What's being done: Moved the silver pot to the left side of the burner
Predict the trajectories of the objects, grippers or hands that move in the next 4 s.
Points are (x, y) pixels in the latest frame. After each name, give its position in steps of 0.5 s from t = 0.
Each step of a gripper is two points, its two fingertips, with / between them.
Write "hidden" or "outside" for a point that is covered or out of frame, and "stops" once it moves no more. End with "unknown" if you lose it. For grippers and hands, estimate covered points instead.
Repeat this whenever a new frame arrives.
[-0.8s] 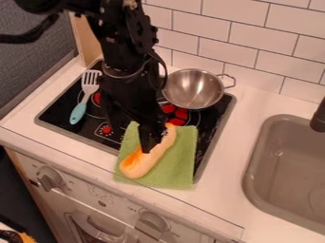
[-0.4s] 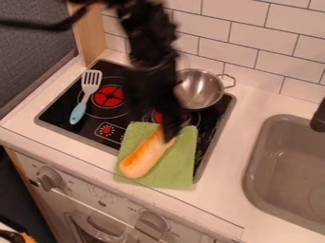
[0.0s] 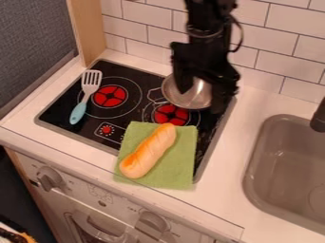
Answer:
silver pot: (192, 90) (191, 91) (174, 84) (153, 74) (132, 64) (111, 69) (115, 71) stops
black robot gripper: (183, 93)/(216, 113) (189, 112)/(217, 129) (178, 100)/(198, 112) (162, 79)/(175, 86) (146, 59)/(151, 60) (129, 78)/(135, 80) (125, 71)/(146, 79) (121, 66)/(145, 75) (116, 60)/(145, 71)

